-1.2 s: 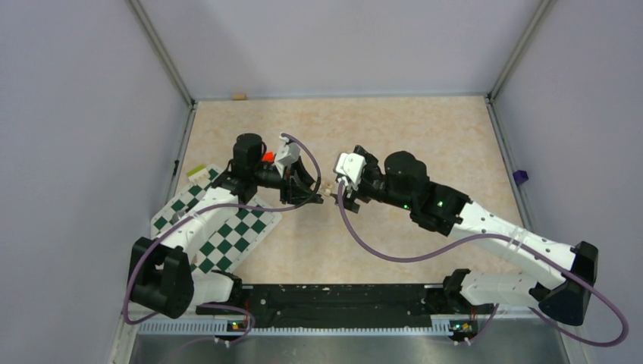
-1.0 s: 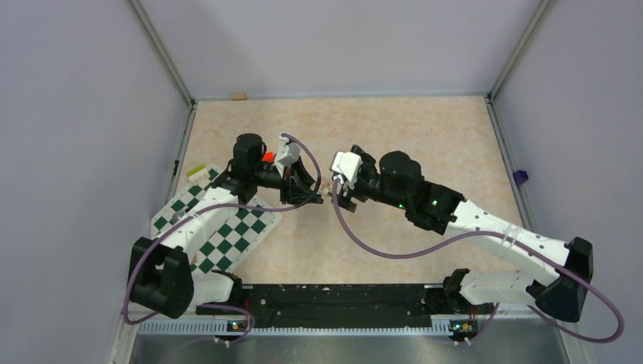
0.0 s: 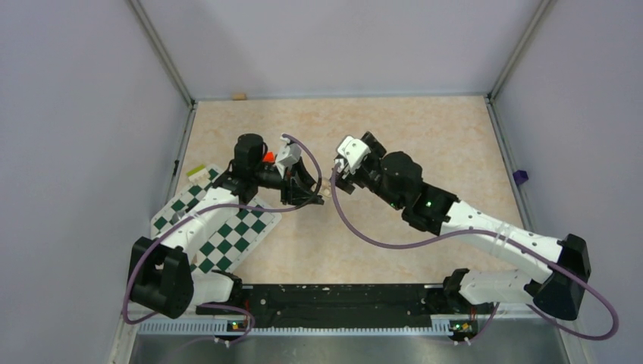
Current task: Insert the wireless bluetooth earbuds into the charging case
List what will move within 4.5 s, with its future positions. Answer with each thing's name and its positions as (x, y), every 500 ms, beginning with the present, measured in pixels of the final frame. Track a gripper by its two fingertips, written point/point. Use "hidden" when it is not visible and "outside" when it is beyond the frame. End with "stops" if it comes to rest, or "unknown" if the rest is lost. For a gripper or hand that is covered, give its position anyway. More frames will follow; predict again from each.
robot's left gripper: (326, 194)/(325, 201) (326, 195)/(325, 202) (328, 191)/(327, 198) (333, 186)/(336, 189) (327, 184)/(332, 186) (324, 184)/(330, 185) (317, 180)/(336, 183) (303, 157)/(325, 166) (235, 118)/(268, 133) (230, 139)/(261, 156)
robot's right gripper: (334, 166)/(354, 141) (329, 182)/(344, 154) (341, 160)/(364, 135) (383, 121)/(420, 107) (380, 123)/(417, 109) (378, 125)/(415, 110) (379, 125)/(415, 110) (390, 127)/(425, 109) (418, 154)/(457, 139) (431, 151)/(472, 140)

